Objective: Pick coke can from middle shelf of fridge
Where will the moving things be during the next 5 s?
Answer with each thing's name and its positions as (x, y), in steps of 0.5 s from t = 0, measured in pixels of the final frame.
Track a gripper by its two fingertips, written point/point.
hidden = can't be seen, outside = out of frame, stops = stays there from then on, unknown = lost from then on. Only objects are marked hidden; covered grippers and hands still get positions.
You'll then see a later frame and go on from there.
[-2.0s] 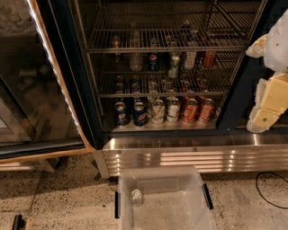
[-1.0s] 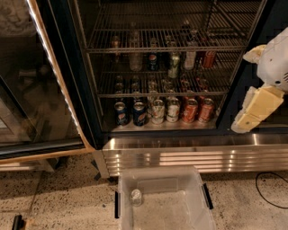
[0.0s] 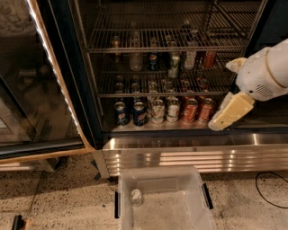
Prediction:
robot gripper: (212, 127)/(227, 66) (192, 121)/(216, 70) (182, 111)/(214, 70) (180, 111)/(213, 71) (178, 109)/(213, 73) (178, 103)/(214, 71) (179, 97)/(215, 66) (178, 94)/(216, 67) (175, 90)/(216, 66) (184, 83)/(229, 63) (184, 79)/(230, 62)

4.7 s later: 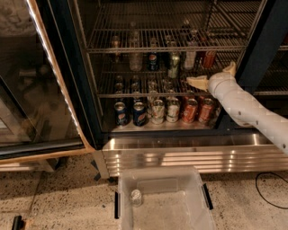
robot gripper: (187, 80)/(233, 62) (182, 79)/(228, 61) (179, 73)/(224, 57) (177, 66)/(221, 53) (176, 61)/(221, 51) (182, 60)/(223, 53) (188, 58)/(224, 53) (192, 56)/(225, 52) (194, 53)/(226, 49) stops

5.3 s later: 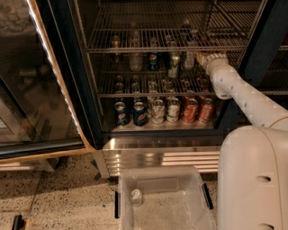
robot gripper: (196, 52)/(225, 48) (198, 52)/(223, 48) (195, 51)/(218, 47) (196, 51)/(219, 47) (196, 52)/(220, 48) (196, 53)/(221, 50) (194, 54)/(220, 52) (196, 53)/(221, 51) (198, 52)/(223, 49) stops

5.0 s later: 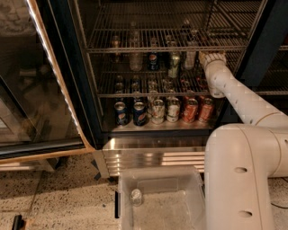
robot gripper: (199, 52)/(224, 49) (199, 51)/(223, 48) (199, 49)/(220, 45) (200, 49)/(219, 46) (200, 49)/(218, 46) (201, 49)/(217, 47) (203, 49)/(219, 47) (203, 49)/(219, 47) (202, 51)/(220, 49) (202, 52)/(221, 50) (203, 54)/(221, 53)

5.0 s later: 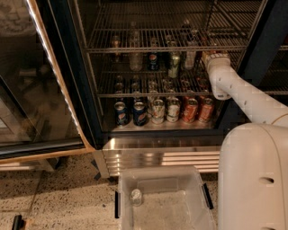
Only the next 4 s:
red coke can: (212, 57) (211, 61) (210, 68) (210, 70) (212, 73) (212, 74) (213, 72) (213, 74) (212, 77)
robot gripper: (203, 54)/(221, 53) (202, 58)/(221, 56) (201, 64)/(220, 62) (202, 65)/(221, 64) (203, 69)/(224, 67) (204, 69)/(224, 67) (204, 67)/(225, 65) (204, 69)/(225, 66) (204, 72)/(225, 68)

